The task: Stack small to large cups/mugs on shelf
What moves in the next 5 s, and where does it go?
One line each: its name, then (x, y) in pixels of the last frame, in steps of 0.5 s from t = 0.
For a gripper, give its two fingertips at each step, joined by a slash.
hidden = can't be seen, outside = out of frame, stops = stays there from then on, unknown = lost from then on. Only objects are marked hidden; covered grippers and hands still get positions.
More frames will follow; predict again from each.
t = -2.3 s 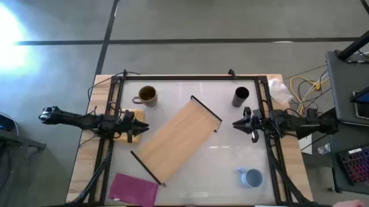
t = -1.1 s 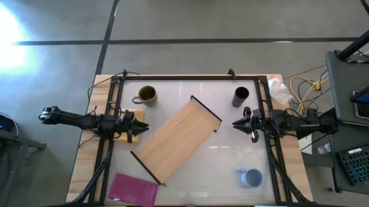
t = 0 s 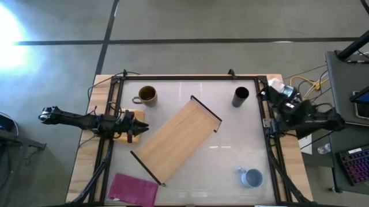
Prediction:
black cup: (240, 97) (240, 97) (240, 97) (240, 97) (240, 97) (226, 102) (199, 119) (195, 123) (195, 122) stops
robot's left gripper: (149, 127)/(149, 129) (149, 127)/(149, 129) (149, 127)/(149, 129) (149, 127)/(149, 129) (149, 127)/(149, 129) (149, 127)/(149, 129) (149, 127)/(149, 129) (149, 126)/(149, 129) (148, 120)/(148, 123) (150, 110)/(150, 112) (181, 123)/(182, 126)
robot's right gripper: (267, 87)/(265, 86) (253, 86)/(258, 85) (245, 88)/(252, 89) (244, 95)/(251, 95) (249, 94)/(249, 94) (235, 91)/(235, 91) (204, 113)/(204, 113) (198, 114)/(198, 114) stops

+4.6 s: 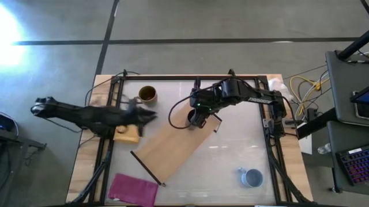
brown mug: (147, 96) (147, 96) (147, 96) (147, 96) (147, 96) (147, 96) (147, 96) (147, 96) (146, 97) (144, 95) (156, 102)
robot's left gripper: (160, 115)/(160, 117) (184, 122)/(185, 125) (190, 123)/(191, 125) (184, 120)/(185, 122) (161, 103)/(162, 106) (138, 86)/(140, 88) (142, 82)/(143, 84) (144, 86)/(145, 87) (143, 90)/(144, 91) (142, 88)/(142, 89) (150, 90)/(150, 90)
robot's right gripper: (200, 111)/(200, 111) (200, 112)/(200, 112) (200, 112)/(200, 112) (200, 110)/(202, 108) (188, 96)/(190, 91) (197, 86)/(202, 82) (204, 92)/(209, 86) (204, 91)/(209, 85) (204, 90)/(209, 84) (204, 88)/(209, 83) (207, 83)/(210, 80)

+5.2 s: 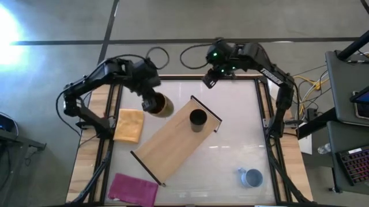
brown mug: (160, 105) (165, 122) (166, 132) (168, 138) (171, 141) (174, 144) (175, 142) (177, 142) (178, 141) (179, 137) (180, 135)
robot's left gripper: (158, 95)/(158, 95) (166, 112)/(166, 112) (166, 124)/(166, 124) (171, 129)/(171, 130) (175, 134)/(175, 134) (178, 134)/(178, 134) (179, 131)/(179, 131) (181, 131)/(181, 132) (184, 128)/(183, 129) (183, 126)/(182, 130) (184, 122)/(184, 126)
robot's right gripper: (208, 76)/(210, 75) (218, 81)/(218, 81) (208, 130)/(208, 130) (200, 163)/(200, 163) (193, 162)/(193, 162) (191, 160)/(191, 160) stops

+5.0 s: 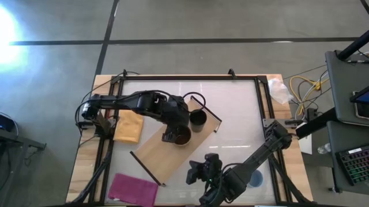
robot's left gripper: (184, 122)/(184, 126) (176, 115)/(175, 119) (178, 113)/(178, 117) (177, 115)/(177, 119) (176, 117)/(175, 121) (178, 113)/(177, 117) (178, 113)/(178, 117) (179, 113)/(178, 117) (179, 113)/(178, 117) (178, 116)/(177, 119) (179, 116)/(178, 120)
robot's right gripper: (190, 161)/(190, 161) (194, 156)/(194, 156) (193, 148)/(193, 148) (192, 144)/(192, 144) (191, 143)/(191, 143) (192, 141)/(192, 141) (191, 139)/(191, 139) (197, 136)/(197, 136) (195, 133)/(195, 133) (191, 136)/(191, 136) (191, 140)/(191, 140)

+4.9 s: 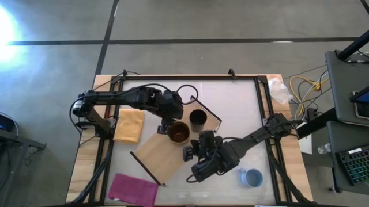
robot's left gripper: (179, 115)/(178, 119) (177, 111)/(176, 115) (166, 107)/(166, 111) (157, 108)/(157, 112) (157, 108)/(158, 112) (157, 108)/(158, 112) (156, 108)/(156, 112) (156, 109)/(157, 112) (157, 107)/(158, 111) stops
robot's right gripper: (191, 140)/(191, 140) (196, 143)/(196, 143) (220, 160)/(224, 159) (244, 184)/(252, 183) (221, 151)/(225, 151) (218, 133)/(220, 129) (215, 131)/(216, 127) (221, 146)/(221, 142) (229, 157)/(229, 152) (242, 169)/(242, 165) (259, 175)/(261, 167)

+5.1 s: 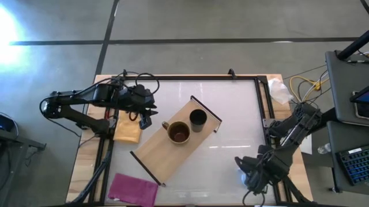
light blue mug: (251, 178) (251, 178) (251, 178) (251, 178) (251, 178) hidden (250, 178) (252, 179) (240, 171) (201, 165) (174, 161)
robot's left gripper: (158, 107)/(159, 111) (152, 105)/(153, 109) (151, 105)/(152, 109) (151, 105)/(152, 109) (151, 105)/(152, 109) (150, 105)/(151, 109) (150, 105)/(151, 109) (150, 105)/(150, 109) (141, 101)/(142, 104) (135, 106)/(137, 109) (139, 107)/(140, 110)
robot's right gripper: (258, 175)/(260, 167) (254, 171)/(259, 165) (251, 194)/(258, 192) (248, 197)/(254, 195) (247, 187)/(253, 184) (247, 188)/(253, 184) (248, 190)/(253, 185) (250, 189)/(250, 189) (227, 186)/(227, 186) (199, 171)/(199, 171) (173, 172)/(173, 172)

